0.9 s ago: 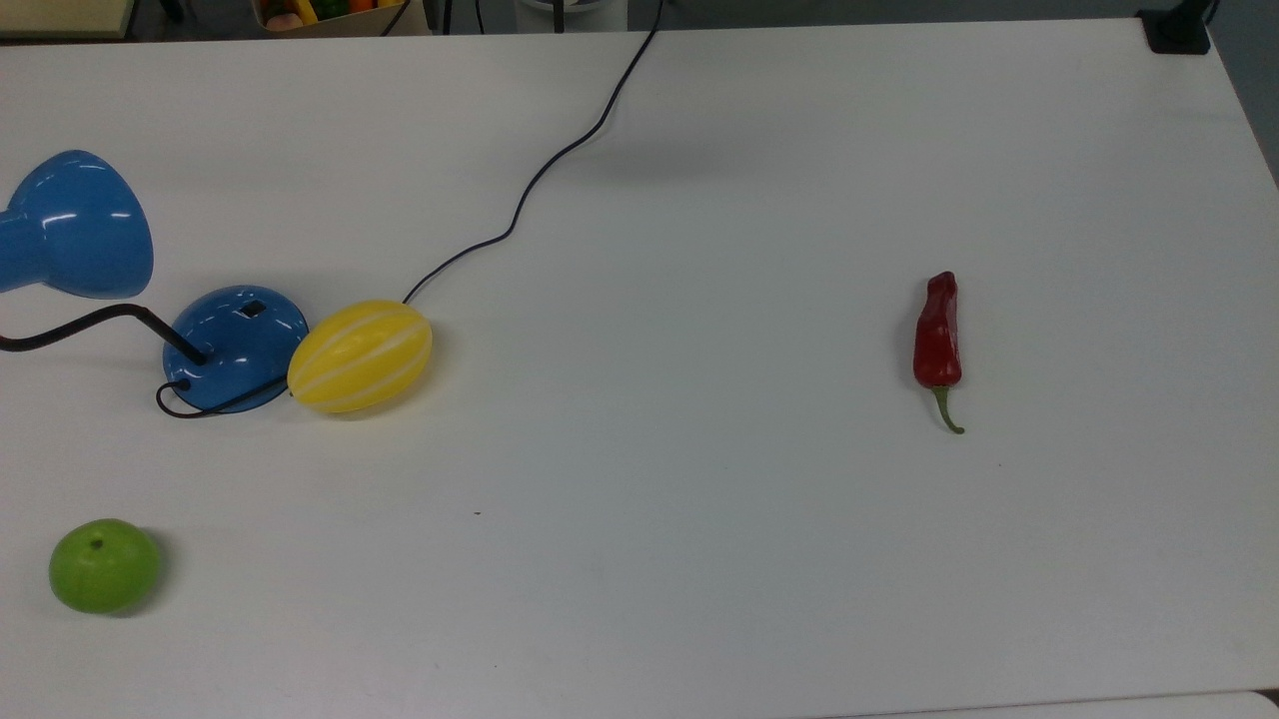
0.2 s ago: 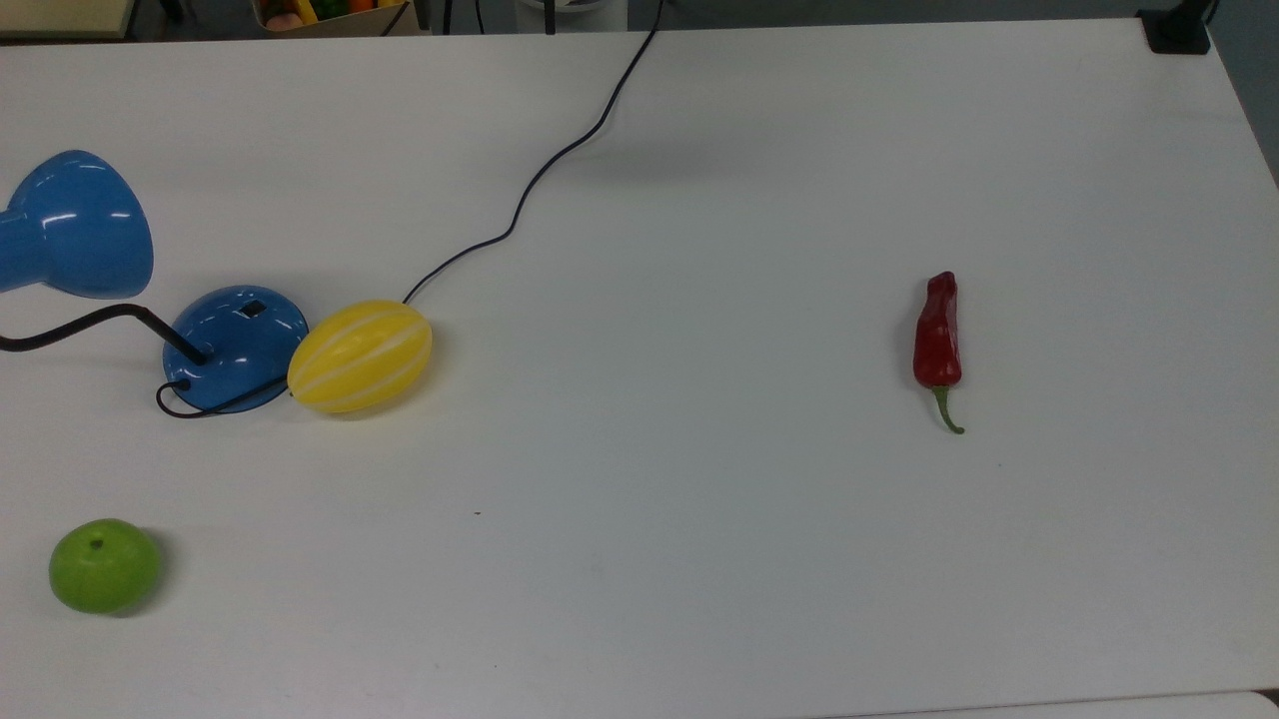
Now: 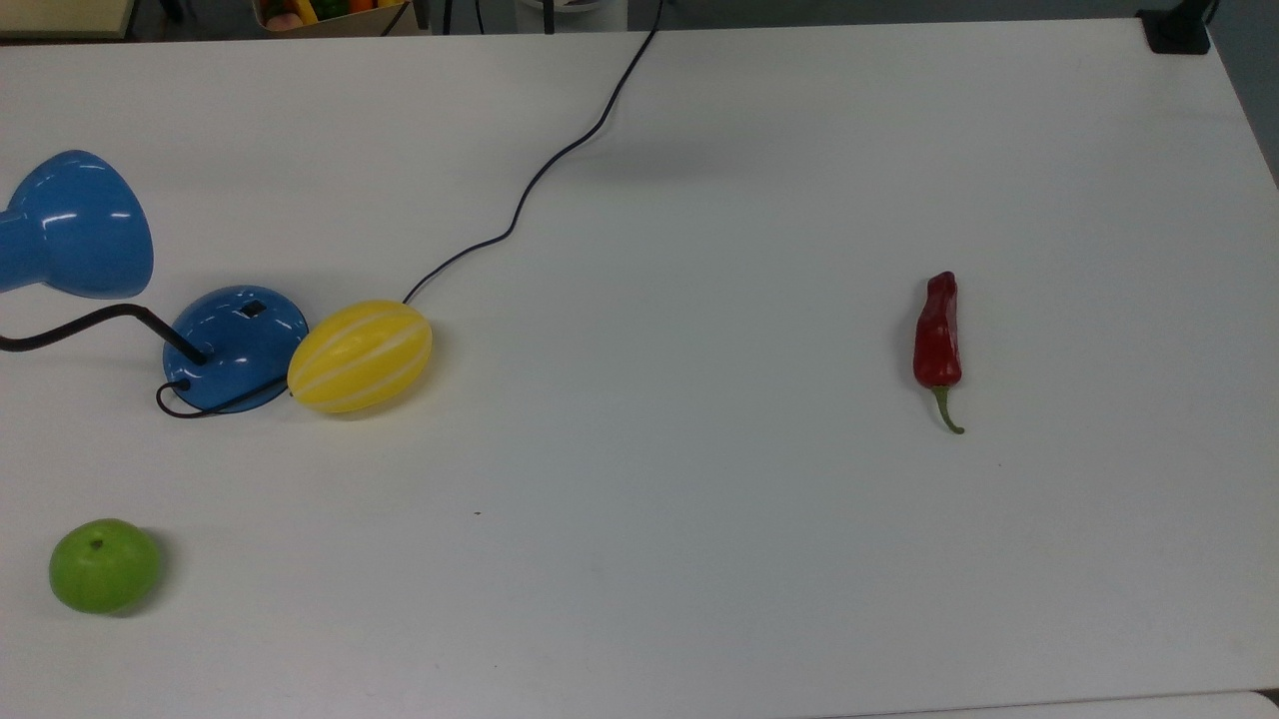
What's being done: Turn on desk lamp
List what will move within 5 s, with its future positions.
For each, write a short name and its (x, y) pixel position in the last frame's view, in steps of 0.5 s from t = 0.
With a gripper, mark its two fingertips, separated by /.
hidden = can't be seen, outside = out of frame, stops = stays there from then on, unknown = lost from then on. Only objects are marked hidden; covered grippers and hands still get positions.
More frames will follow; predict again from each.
gripper: (427, 22)/(541, 25) (428, 18)/(541, 21) (449, 28)/(523, 30) (487, 34)/(489, 34) (475, 43)/(476, 44) (407, 117)/(408, 117) (342, 201)/(343, 201) (292, 266)/(293, 266) (251, 295)/(252, 296) (245, 313)/(246, 313) (248, 314)/(248, 314)

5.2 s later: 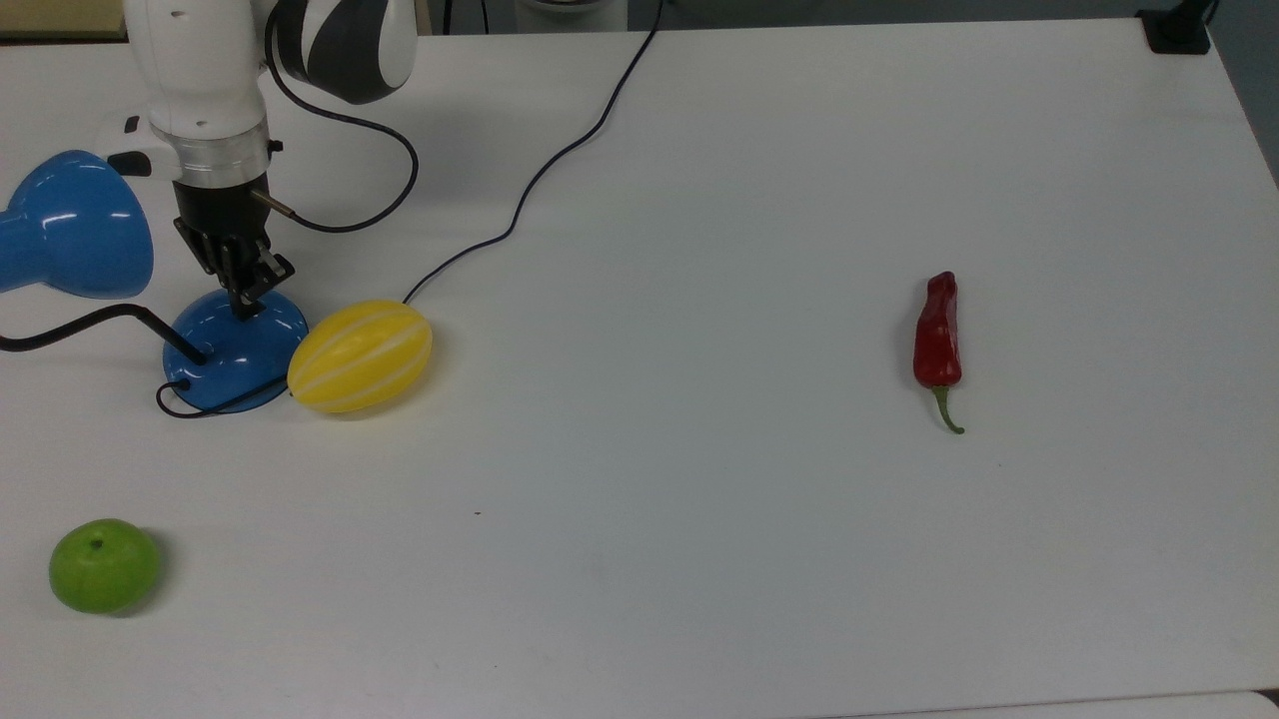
gripper: (248, 314)/(248, 314) (247, 314)/(248, 315) (246, 317)/(246, 317) (242, 319)/(242, 320) (242, 318)/(243, 319) (320, 276)/(320, 277) (488, 184)/(489, 184) (571, 102)/(572, 102) (526, 23)/(527, 23) (471, 11)/(515, 14) outside

